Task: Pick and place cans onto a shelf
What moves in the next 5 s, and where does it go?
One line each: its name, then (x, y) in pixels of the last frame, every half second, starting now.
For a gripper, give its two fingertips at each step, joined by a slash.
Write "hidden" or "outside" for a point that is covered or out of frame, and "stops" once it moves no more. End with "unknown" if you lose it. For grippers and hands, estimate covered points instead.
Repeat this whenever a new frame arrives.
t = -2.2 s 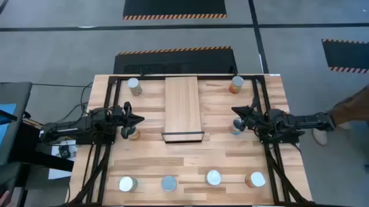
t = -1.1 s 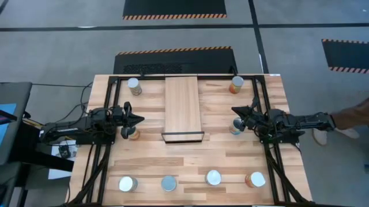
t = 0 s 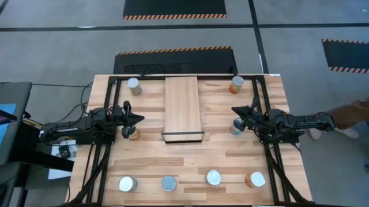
blue-labelled can: (236, 126) (236, 126) (236, 126) (236, 126) (236, 126) (236, 126) hidden hidden hidden (213, 106) (198, 84)
robot's right gripper: (232, 109)/(232, 108) (233, 107)/(233, 106) (238, 101)/(238, 101) (232, 99)/(232, 99) (226, 112)/(226, 112) (235, 131)/(235, 131) (236, 130)/(239, 126) (236, 127)/(239, 123) (235, 126)/(235, 126) (216, 99)/(216, 99) (196, 81)/(196, 81)

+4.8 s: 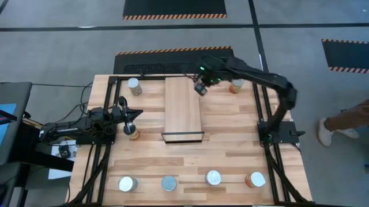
blue-labelled can: (201, 85) (194, 83) (192, 82) (191, 81) stops
robot's right gripper: (202, 82)/(202, 82) (194, 81)/(194, 81) (191, 78)/(192, 78) (190, 79)/(190, 78) (188, 79)/(188, 79) (189, 81)/(189, 80) (189, 82)/(189, 82) (188, 82)/(189, 80) (187, 83)/(187, 79) (208, 72)/(208, 72) (211, 85)/(211, 85)

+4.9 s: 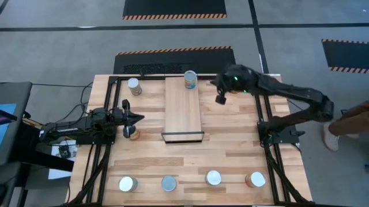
orange-labelled can: (132, 132) (132, 132) (132, 132) hidden hidden hidden hidden (154, 107) (177, 96) (192, 95) (192, 93)
robot's left gripper: (145, 117)/(145, 117) (143, 118)/(143, 118) (149, 122)/(149, 122) (137, 130)/(137, 131) (133, 131)/(135, 136) (133, 129)/(134, 133) (136, 125)/(136, 125) (155, 100)/(155, 100) (177, 95)/(177, 95) (190, 95)/(190, 95) (191, 91)/(191, 91)
robot's right gripper: (210, 83)/(210, 83) (217, 87)/(217, 86) stops

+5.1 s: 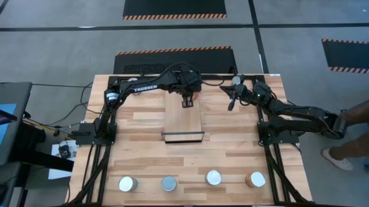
robot's left gripper: (191, 92)/(191, 92) (190, 91)/(190, 92) (190, 89)/(190, 91) (190, 92)/(190, 92) (176, 88)/(176, 88) (184, 89)/(184, 89) (185, 89)/(185, 89) (174, 96)/(174, 96) (170, 99)/(170, 99) (170, 102)/(170, 102) (169, 101)/(169, 101)
robot's right gripper: (220, 87)/(220, 86) (220, 87)/(220, 86) (220, 87)/(220, 86) (220, 87)/(220, 87) (219, 89)/(219, 89) (218, 90)/(218, 90) (218, 91)/(218, 91) (217, 93)/(217, 92) (211, 107)/(211, 107) (218, 129)/(218, 129) (219, 152)/(219, 150)

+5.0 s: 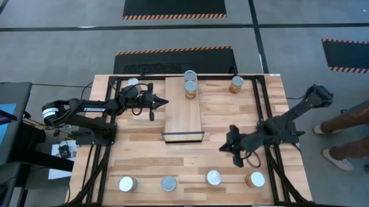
pale-labelled can: (213, 178) (213, 178) (213, 178) (214, 176) (208, 154) (197, 103) (195, 106) stops
robot's right gripper: (219, 152)/(219, 150) (216, 172)/(216, 165) (214, 173)/(214, 168) (215, 169)/(215, 168) (211, 142)/(211, 142) (203, 93)/(203, 93) (196, 99)/(196, 98) (194, 98)/(194, 98) (197, 98)/(197, 98) (195, 97)/(196, 96) (195, 96)/(196, 94)

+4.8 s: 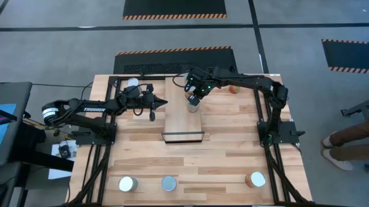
red-orange labelled can: (168, 183) (168, 183) (168, 183) (168, 183) (168, 183) (168, 183) (168, 183) (169, 183) (172, 175) (181, 145) (193, 114)
robot's left gripper: (168, 102)/(168, 102) (168, 102)/(168, 102) (168, 102)/(168, 102) (168, 107)/(168, 107) (164, 125)/(164, 125) (168, 159)/(168, 160) (170, 186)/(169, 191) (169, 188)/(168, 193) (167, 185)/(167, 185) (179, 143)/(179, 143) (191, 111)/(191, 111)
robot's right gripper: (195, 96)/(197, 95) (201, 99)/(202, 99) (197, 107)/(197, 107) (205, 108)/(205, 108) (213, 101)/(213, 101) (213, 104)/(213, 104) (210, 115)/(210, 115) (211, 121)/(211, 121) (211, 120)/(211, 120) (211, 119)/(211, 119) (211, 113)/(211, 113)

